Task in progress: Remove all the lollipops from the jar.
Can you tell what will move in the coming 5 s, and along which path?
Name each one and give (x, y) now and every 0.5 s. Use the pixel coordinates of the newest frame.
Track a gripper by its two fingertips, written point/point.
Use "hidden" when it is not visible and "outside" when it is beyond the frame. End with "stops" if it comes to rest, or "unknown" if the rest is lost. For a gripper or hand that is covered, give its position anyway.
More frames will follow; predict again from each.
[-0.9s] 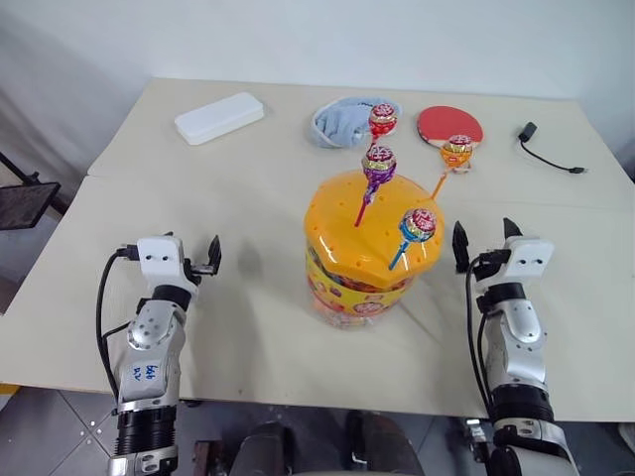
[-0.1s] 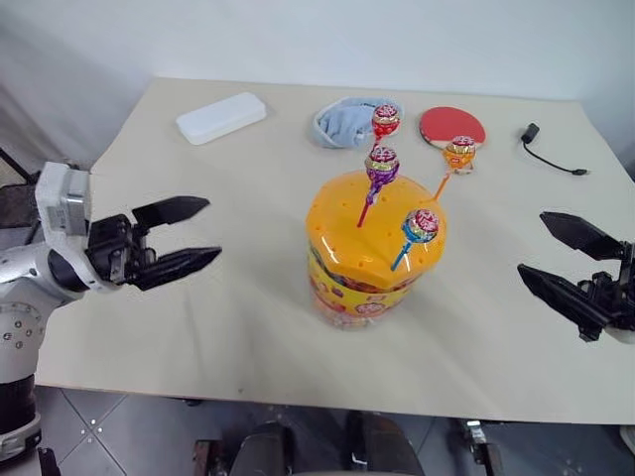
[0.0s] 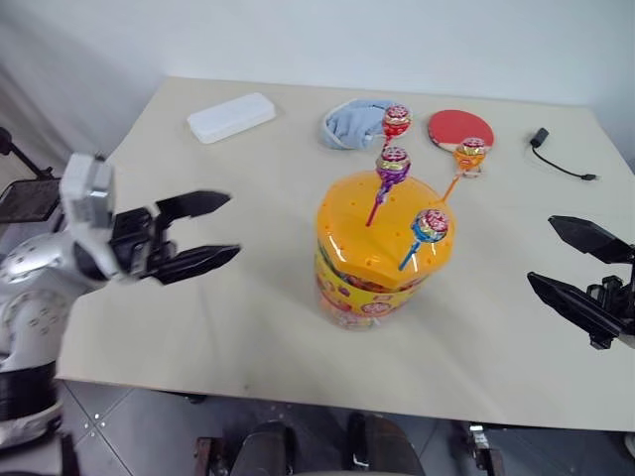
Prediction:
purple lollipop: (388, 179) (389, 180) (390, 180) (385, 176) (222, 243) (171, 281) (184, 285) (191, 287) hidden hidden hidden
red lollipop: (393, 132) (394, 133) (395, 133) (394, 134) (392, 133) (401, 135) (400, 134) (398, 133) (396, 132) (355, 91) (229, 172)
left gripper: (232, 196)/(241, 247) (288, 192)/(296, 234) (343, 188)/(352, 221) (394, 193)/(395, 203) (232, 252)/(234, 257) (178, 264)/(182, 275) (186, 214)/(194, 242) (269, 152)/(277, 190) (375, 132)/(380, 159) (360, 104)/(365, 115) (237, 183)/(241, 186)
right gripper: (548, 218)/(527, 274) (544, 220)/(523, 279) (540, 222)/(518, 284) (540, 219)/(518, 284) (541, 211)/(525, 279) (541, 211)/(529, 278) (578, 202)/(559, 267) (595, 197)/(569, 262) (589, 207)/(558, 269) (588, 207)/(554, 269) (548, 204)/(522, 265)

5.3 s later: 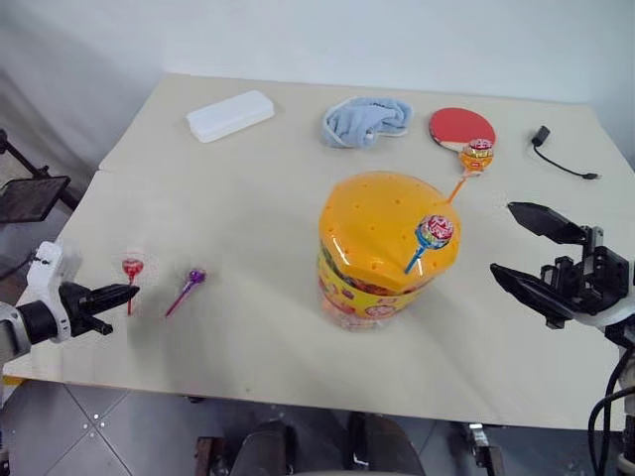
orange lollipop: (471, 166) (461, 164) (466, 164) (459, 162) (476, 143) (560, 164) (564, 279) (549, 293) hidden hidden hidden
blue lollipop: (431, 240) (419, 238) (423, 238) (418, 236) (414, 234) (421, 233) (418, 233) (425, 236) (430, 237) (454, 239) (515, 245)
left gripper: (136, 287)/(140, 289) (138, 290)/(152, 297) (112, 220)/(138, 256) (172, 200)/(191, 251) (239, 197)/(249, 257) (253, 205)/(259, 266) (266, 212)/(269, 274) (262, 212)/(264, 274) (255, 215)/(254, 276) (259, 218)/(255, 279) (270, 223)/(266, 286)
right gripper: (507, 204)/(490, 265) (486, 227)/(470, 284) (543, 205)/(522, 255) (492, 177)/(476, 215) (446, 141)/(438, 163) (527, 171)/(523, 176) (564, 280)/(553, 288) (531, 272)/(513, 297) (442, 231)/(432, 291) (422, 226)/(419, 291) (495, 242)/(493, 279)

